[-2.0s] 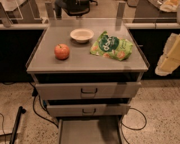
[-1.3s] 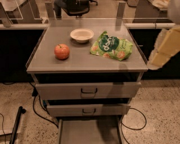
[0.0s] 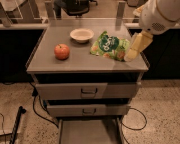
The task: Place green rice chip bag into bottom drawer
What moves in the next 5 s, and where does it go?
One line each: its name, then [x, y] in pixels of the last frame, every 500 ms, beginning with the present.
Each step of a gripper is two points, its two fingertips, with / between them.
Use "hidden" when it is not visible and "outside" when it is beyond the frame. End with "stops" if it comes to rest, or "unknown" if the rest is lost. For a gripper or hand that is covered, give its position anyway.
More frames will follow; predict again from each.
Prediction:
green rice chip bag: [112, 47] [112, 47] [112, 47] [112, 47] [112, 47] [112, 47] [112, 46] [112, 45] [116, 48] [122, 52] [129, 60]
robot gripper with yellow fingers: [127, 59]/[134, 12] [120, 59]/[124, 21] [116, 59]/[121, 26] [114, 58]/[121, 31] [114, 57]/[120, 35] [113, 56]/[118, 39] [114, 53]/[117, 42] [114, 52]/[117, 43] [118, 54]/[121, 46] [124, 58]/[127, 48] [131, 67]/[134, 57]

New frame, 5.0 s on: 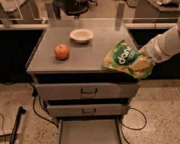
green rice chip bag: [129, 60] [128, 74] [121, 91] [117, 99] [107, 122] [102, 130] [98, 124] [101, 121] [101, 123] [103, 126] [102, 129]
robot gripper with yellow fingers: [131, 67]/[134, 57] [131, 82]/[135, 69] [125, 99]/[128, 86] [121, 107]/[124, 93] [112, 130]/[114, 115] [107, 138]/[108, 123] [102, 131]/[103, 120] [104, 128]/[106, 117] [104, 130]/[107, 119] [105, 133]/[108, 123] [105, 135]/[107, 126]

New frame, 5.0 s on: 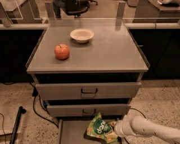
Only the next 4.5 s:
green rice chip bag: [102, 129] [101, 131] [98, 132] [96, 133] [95, 132] [92, 133] [91, 134] stops
robot gripper with yellow fingers: [105, 135]/[107, 126] [104, 137]/[106, 128] [101, 138]/[103, 129] [99, 138]/[101, 130] [97, 138]/[100, 130] [95, 139]/[98, 131] [94, 140]/[96, 132] [94, 141]/[98, 130] [95, 143]/[99, 126] [96, 143]/[100, 124]

